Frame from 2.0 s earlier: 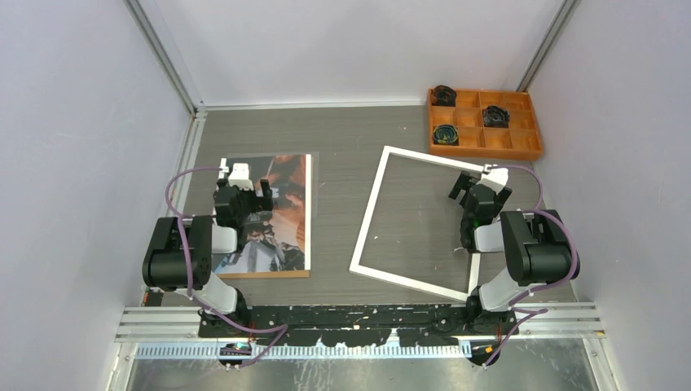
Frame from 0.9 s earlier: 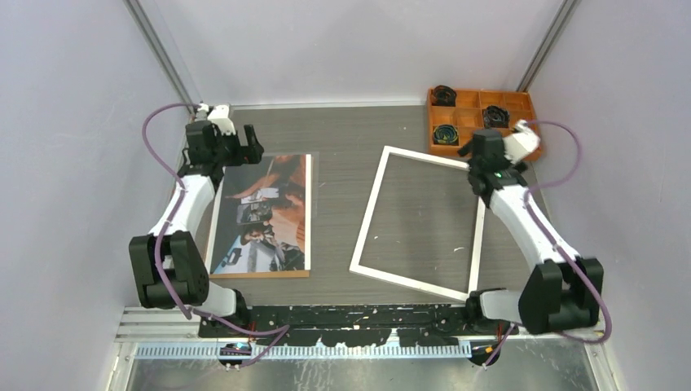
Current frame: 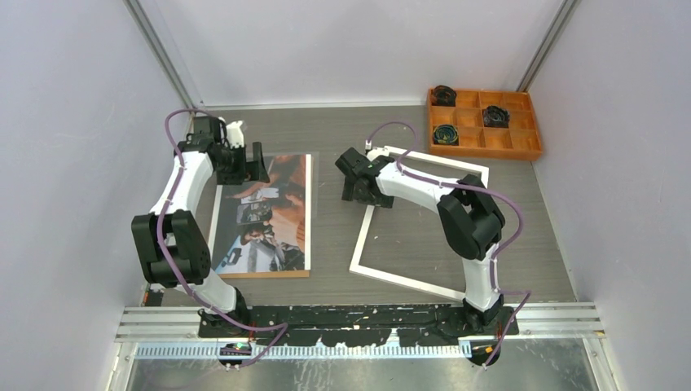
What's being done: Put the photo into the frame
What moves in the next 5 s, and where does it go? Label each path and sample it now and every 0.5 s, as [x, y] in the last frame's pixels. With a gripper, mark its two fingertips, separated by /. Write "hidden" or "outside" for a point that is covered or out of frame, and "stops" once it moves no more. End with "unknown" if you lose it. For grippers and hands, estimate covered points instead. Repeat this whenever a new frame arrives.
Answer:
white wooden picture frame: [425, 220] [425, 220] [407, 222] [364, 212] [331, 196] [314, 184] [319, 181] [326, 181] [335, 180] [353, 181] [366, 183]
robot's left gripper: [242, 183]/[268, 179] [244, 186]/[271, 183] [247, 189]/[274, 186] [248, 190]/[274, 187] [250, 189]/[276, 186] [253, 187]/[279, 186] [264, 174]/[291, 175] [284, 165]/[310, 173] [300, 168]/[326, 181] [304, 170]/[331, 184] [293, 192]/[319, 207]
robot's right gripper: [354, 199]/[383, 204] [356, 207]/[378, 211] [350, 214]/[356, 215] [308, 193]/[315, 195] [273, 172]/[280, 175] [280, 149]/[284, 154] [296, 143]/[299, 149] [303, 140]/[310, 153] [316, 138]/[332, 151] [345, 152]/[360, 158] [375, 165]/[392, 167]

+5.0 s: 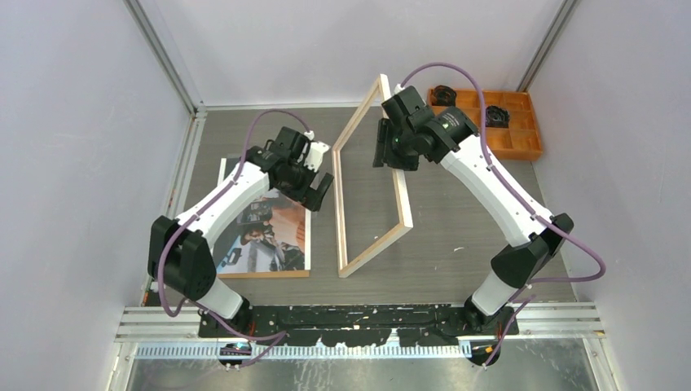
white wooden picture frame: [366, 183] [363, 191] [361, 195] [362, 198] [363, 201] [363, 202] [366, 205] [374, 205] stops
robot's left gripper: [293, 192]/[319, 208] [288, 195]/[312, 212] [284, 192]/[307, 210] [278, 190]/[301, 209] [278, 188]/[300, 207] [277, 187]/[300, 207] [281, 186]/[303, 206] [289, 184]/[310, 204] [206, 161]/[237, 169] [171, 188]/[201, 189] [175, 197]/[207, 199]
robot's right gripper: [375, 165]/[393, 168] [389, 186]/[406, 188] [390, 192]/[407, 193] [399, 198]/[416, 198] [405, 209]/[422, 209] [402, 208]/[421, 209] [399, 206]/[426, 209] [406, 205]/[433, 211] [322, 161]/[349, 167] [289, 194]/[313, 198] [292, 188]/[315, 194]

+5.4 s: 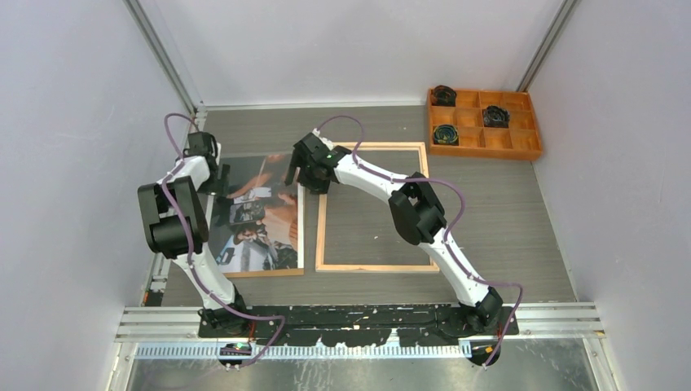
clear plastic sheet: [258, 211] [258, 211] [256, 211] [253, 209] [253, 207] [258, 202] [314, 208] [364, 213] [364, 218] [363, 220] [360, 213]
robot's left gripper: [185, 194]/[216, 198] [189, 191]/[219, 197] [191, 190]/[220, 196] [193, 189]/[222, 196] [194, 188]/[223, 196] [200, 192]/[229, 199] [240, 171]/[267, 185] [276, 170]/[301, 184] [310, 187]/[329, 198] [317, 195]/[323, 199] [315, 194]/[321, 198]
robot's right gripper: [288, 185]/[311, 192] [283, 184]/[305, 191] [282, 186]/[303, 192] [271, 188]/[294, 191] [261, 185]/[280, 192] [283, 185]/[283, 185] [380, 181]/[380, 181] [405, 199]/[406, 199] [418, 201]/[418, 201] [412, 207]/[412, 207] [402, 212]/[403, 212]

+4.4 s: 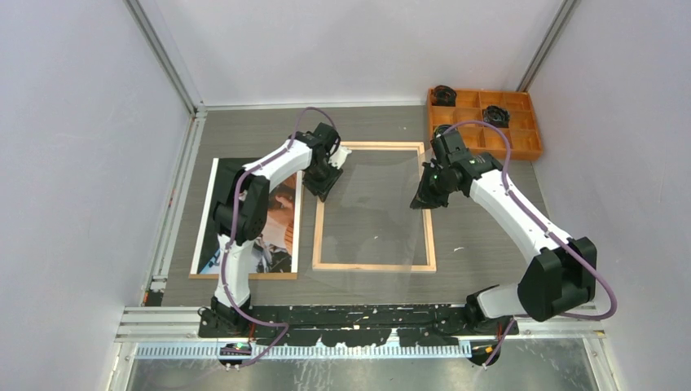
clear plastic sheet: [364, 221] [361, 214] [355, 206] [350, 199] [354, 202] [358, 206] stops
robot's left gripper: [316, 195]/[323, 199] [316, 194]/[321, 198] [312, 191]/[316, 195] [294, 157]/[306, 166] [280, 187]/[292, 195] [284, 193]/[296, 203] [287, 201]/[298, 211] stops
robot's right gripper: [412, 207]/[412, 207] [403, 212]/[403, 212] [391, 213]/[391, 213] [382, 181]/[382, 181] [385, 181]/[386, 181] [385, 181]/[396, 185] [388, 195]/[404, 210] [380, 214]/[400, 230] [379, 230]/[401, 245] [371, 238]/[391, 251] [369, 230]/[383, 243]

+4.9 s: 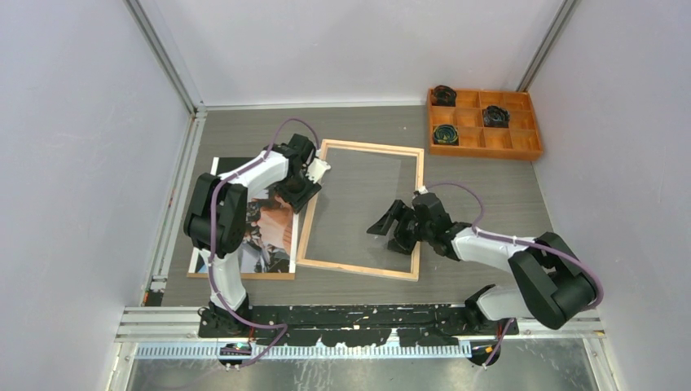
robot's left gripper: [288, 202]/[298, 211] [288, 202]/[298, 212] [287, 201]/[298, 212] [280, 183]/[296, 196] [278, 183]/[294, 196] [278, 185]/[294, 198] [279, 191]/[294, 204] [284, 194]/[298, 207] [286, 196]/[300, 209] [290, 199]/[303, 212] [290, 200]/[303, 212]
robot's right gripper: [369, 231]/[384, 244] [362, 219]/[372, 233] [370, 220]/[374, 224] [387, 224]/[389, 225] [398, 224]/[399, 224] [400, 217]/[402, 217] [405, 217]/[405, 217] [408, 214]/[408, 214] [408, 217]/[408, 217] [405, 217]/[405, 217] [404, 211]/[404, 211]

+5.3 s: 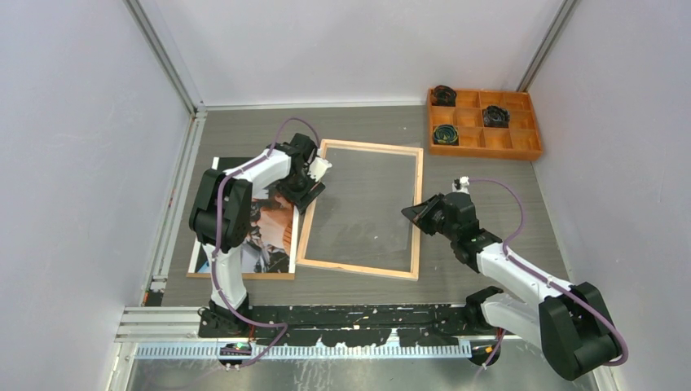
clear plastic sheet: [362, 208] [361, 208] [361, 206] [361, 207] [362, 208] [361, 208] [361, 207] [359, 203] [357, 199] [355, 194] [348, 189]
robot's left gripper: [290, 200]/[303, 212] [290, 200]/[303, 211] [289, 200]/[303, 211] [289, 200]/[302, 210] [289, 200]/[302, 210] [289, 200]/[302, 209] [287, 198]/[301, 207] [286, 196]/[300, 204] [286, 196]/[300, 204] [282, 195]/[296, 202] [274, 189]/[288, 195]
robot's right gripper: [403, 212]/[403, 212] [400, 212]/[400, 212] [394, 209]/[394, 209] [393, 215]/[396, 219] [389, 221]/[400, 232] [386, 203]/[397, 213] [392, 195]/[392, 195] [387, 182]/[387, 182] [381, 176]/[381, 176] [379, 169]/[379, 169] [372, 166]/[372, 166]

